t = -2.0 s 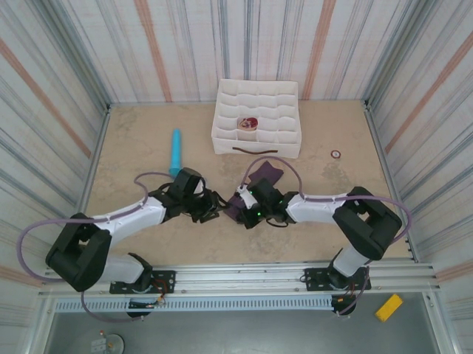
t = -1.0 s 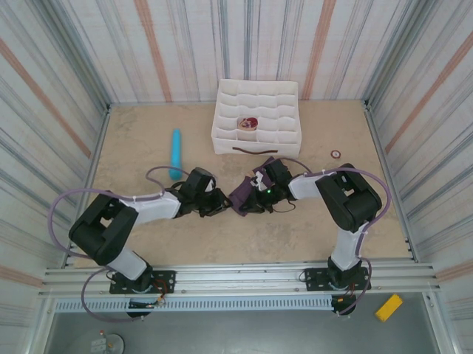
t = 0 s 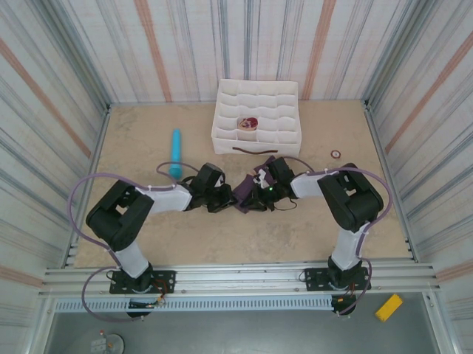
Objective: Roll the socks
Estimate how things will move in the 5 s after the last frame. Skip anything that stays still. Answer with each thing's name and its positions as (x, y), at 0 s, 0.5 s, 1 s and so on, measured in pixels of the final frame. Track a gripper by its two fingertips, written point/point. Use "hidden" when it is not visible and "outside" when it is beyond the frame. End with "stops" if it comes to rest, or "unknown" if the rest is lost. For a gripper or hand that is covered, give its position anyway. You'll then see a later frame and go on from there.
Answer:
robot's left gripper: (235, 202)/(236, 202) (227, 203)/(228, 202) (224, 205)/(225, 205) (224, 206)/(225, 206) (215, 205)/(229, 196) (210, 203)/(223, 192) (210, 204)/(222, 192) (205, 209)/(216, 198) (220, 204)/(231, 196) (232, 196)/(239, 191) (236, 195)/(240, 191)
robot's right gripper: (241, 206)/(244, 207) (233, 212)/(244, 206) (227, 217)/(235, 204) (228, 213)/(231, 207) (227, 211)/(228, 210) (228, 210)/(229, 208) (231, 206)/(232, 205) (236, 202)/(237, 202) (243, 202)/(244, 203) stops

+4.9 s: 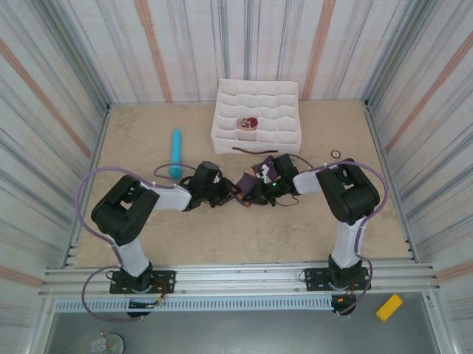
robot's left gripper: (235, 196)/(240, 191) (234, 193)/(235, 192) (226, 195)/(227, 194) (224, 198)/(225, 197) (223, 198)/(225, 197) (215, 197)/(227, 188) (199, 200)/(210, 189) (206, 202)/(216, 192) (226, 196)/(235, 190) (233, 197)/(240, 193) (237, 194)/(238, 193)
robot's right gripper: (244, 200)/(245, 201) (243, 195)/(249, 198) (230, 209)/(240, 200) (229, 216)/(237, 203) (229, 206)/(231, 202) (229, 204)/(231, 202) (231, 199)/(233, 198) (238, 199)/(239, 199) (242, 200)/(243, 201) (244, 200)/(245, 200) (245, 199)/(247, 200)

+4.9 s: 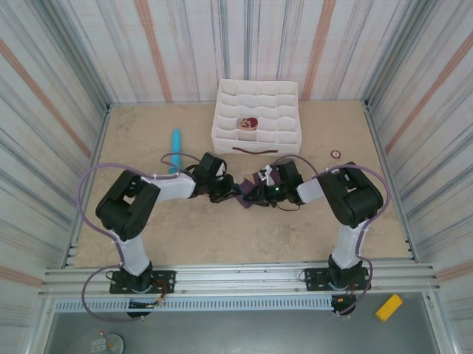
purple socks: (259, 182) (253, 184) (247, 187) (243, 188) (242, 188) (241, 187) (242, 184) (244, 181) stops
robot's left gripper: (237, 194)/(238, 193) (224, 194)/(226, 193) (216, 199)/(218, 198) (215, 201)/(217, 200) (209, 201)/(220, 194) (197, 204)/(209, 195) (194, 207)/(204, 197) (198, 208)/(209, 198) (217, 198)/(227, 191) (232, 193)/(237, 190) (232, 191)/(235, 190)
robot's right gripper: (245, 199)/(246, 200) (242, 203)/(252, 202) (225, 218)/(234, 204) (221, 213)/(228, 200) (223, 207)/(224, 205) (223, 203)/(224, 202) (227, 199)/(228, 198) (235, 198)/(236, 198) (240, 197)/(241, 197) (241, 197)/(241, 197) (241, 194)/(249, 197)

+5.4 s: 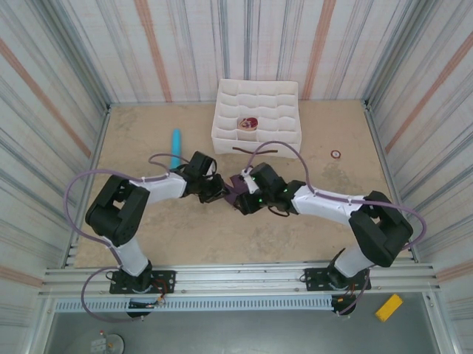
robot's left gripper: (226, 195)/(228, 193) (220, 199)/(223, 198) (219, 200)/(222, 198) (219, 200)/(221, 198) (215, 202)/(221, 198) (209, 200)/(220, 190) (205, 201)/(214, 190) (206, 202)/(216, 192) (225, 192)/(235, 185) (232, 187)/(235, 185) (230, 188)/(233, 186)
robot's right gripper: (235, 204)/(249, 197) (226, 216)/(234, 202) (221, 206)/(225, 198) (221, 209)/(226, 201) (223, 204)/(223, 204) (224, 201)/(224, 201) (229, 195)/(229, 195) (239, 192)/(240, 192) (240, 191)/(240, 192) (241, 191)/(242, 191) (244, 193)/(252, 194)

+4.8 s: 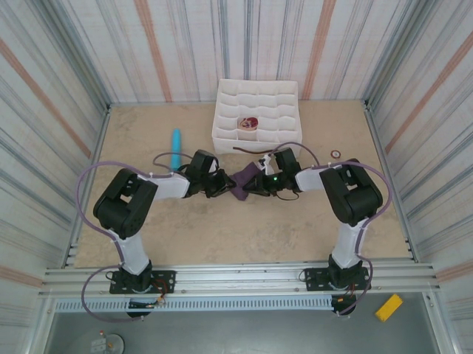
purple socks: (246, 179) (241, 184) (236, 190) (235, 190) (236, 189) (239, 185) (237, 183) (241, 183) stops
robot's left gripper: (232, 187)/(235, 185) (225, 192)/(228, 190) (220, 200)/(222, 198) (218, 202)/(221, 199) (213, 201)/(222, 193) (208, 202)/(217, 192) (207, 205)/(215, 195) (209, 205)/(218, 196) (212, 199)/(221, 191) (216, 193)/(227, 185) (230, 192)/(238, 187)
robot's right gripper: (243, 189)/(247, 190) (230, 204)/(244, 195) (224, 213)/(234, 197) (221, 209)/(226, 201) (222, 203)/(223, 202) (227, 199)/(228, 198) (229, 195)/(230, 194) (237, 192)/(238, 192) (240, 191)/(241, 191) stops

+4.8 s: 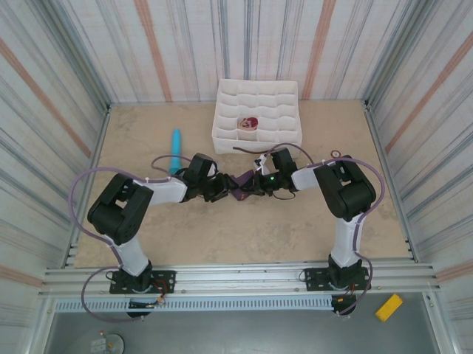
purple socks: (245, 184) (241, 187) (237, 190) (234, 192) (232, 193) (232, 193) (233, 193) (235, 191) (238, 189) (241, 188) (245, 188)
robot's left gripper: (227, 193)/(238, 187) (234, 189)/(237, 187) (227, 191)/(230, 189) (219, 202)/(221, 200) (218, 202)/(221, 200) (219, 202)/(221, 200) (219, 203)/(221, 201) (214, 206)/(224, 197) (211, 203)/(222, 193) (213, 203)/(225, 193) (229, 194)/(237, 188)
robot's right gripper: (241, 190)/(242, 190) (244, 189)/(245, 190) (233, 201)/(246, 196) (221, 213)/(233, 198) (216, 208)/(225, 196) (221, 212)/(231, 199) (225, 207)/(228, 203) (229, 199)/(230, 198) (237, 196)/(238, 196) (243, 196)/(244, 197) (244, 196)/(245, 197)

